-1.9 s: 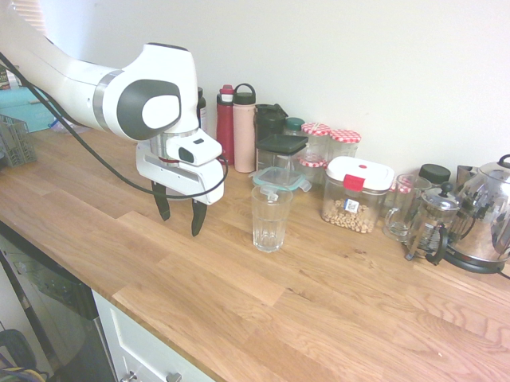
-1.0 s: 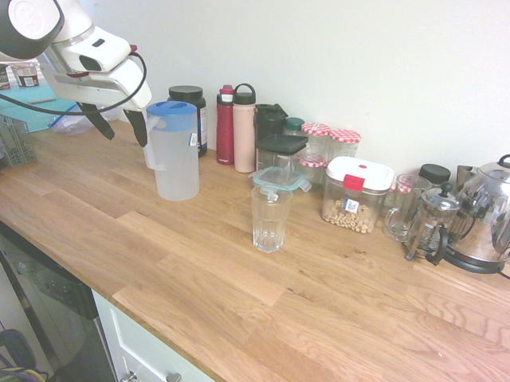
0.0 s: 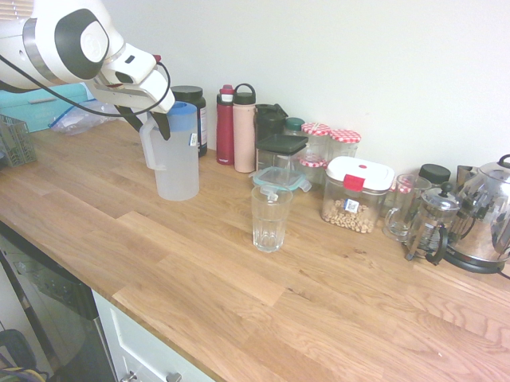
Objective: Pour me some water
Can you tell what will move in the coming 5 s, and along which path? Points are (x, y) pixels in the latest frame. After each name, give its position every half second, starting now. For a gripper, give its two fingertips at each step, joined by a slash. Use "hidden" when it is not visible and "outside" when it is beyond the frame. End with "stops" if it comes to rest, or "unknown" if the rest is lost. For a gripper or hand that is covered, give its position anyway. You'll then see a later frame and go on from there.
translucent pitcher with blue lid: (175, 150) (174, 150) (172, 148) (162, 136) (153, 162) (171, 190) (215, 218) (236, 235) (268, 215) (303, 203) (308, 205)
gripper: (169, 135)/(143, 130) (163, 137)/(148, 134) (158, 135)/(152, 134) (145, 116)/(141, 116) (144, 133)/(139, 133) (178, 164)/(172, 163) (228, 190)/(222, 190) (262, 208)/(256, 209) (293, 181)/(287, 182) (345, 169)/(339, 171) (322, 153)/(317, 155)

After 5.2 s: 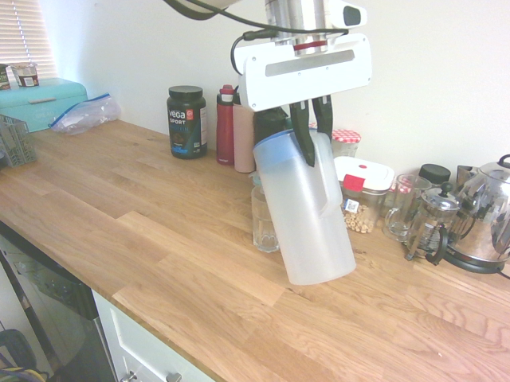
translucent pitcher with blue lid: (304, 206) (320, 209) (320, 218) (325, 221) (327, 221) (323, 222) (319, 215) (319, 198) (322, 191) (294, 214) (244, 202)
gripper: (320, 152)/(315, 154) (326, 146)/(321, 148) (323, 154)/(318, 156) (326, 152)/(322, 155) (330, 154)/(325, 157) (325, 152)/(321, 155) (323, 158)/(319, 161) (330, 137)/(326, 140) (352, 124)/(345, 126) (308, 193)/(301, 193) (230, 183)/(226, 182)

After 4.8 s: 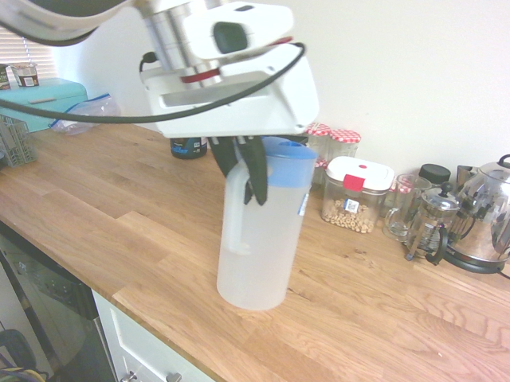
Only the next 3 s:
translucent pitcher with blue lid: (263, 222) (215, 171) (171, 143) (154, 137) (157, 145) (161, 153) (164, 152)
gripper: (256, 192)/(251, 191) (197, 151)/(194, 152) (148, 136)/(145, 136) (130, 120)/(127, 120) (146, 142)/(144, 142) (134, 149)/(132, 149) (140, 148)/(132, 148)

